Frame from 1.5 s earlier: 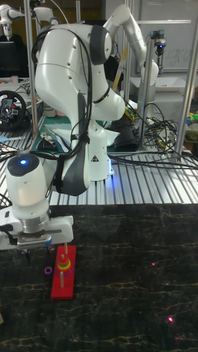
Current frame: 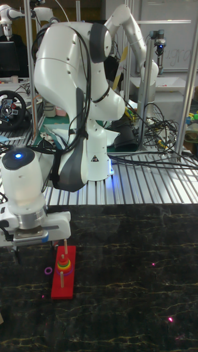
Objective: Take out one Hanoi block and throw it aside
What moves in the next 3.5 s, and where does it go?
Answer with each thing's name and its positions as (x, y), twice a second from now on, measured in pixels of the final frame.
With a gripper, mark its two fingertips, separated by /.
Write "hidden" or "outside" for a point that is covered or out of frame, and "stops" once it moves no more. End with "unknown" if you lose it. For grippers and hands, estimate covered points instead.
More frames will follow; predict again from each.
robot gripper: (19, 264)/(54, 259) (18, 257)/(47, 252) (17, 249)/(39, 246) (16, 242)/(32, 240) (14, 235)/(25, 233) (13, 227)/(18, 227) (24, 215)/(28, 215) (35, 203)/(39, 202)

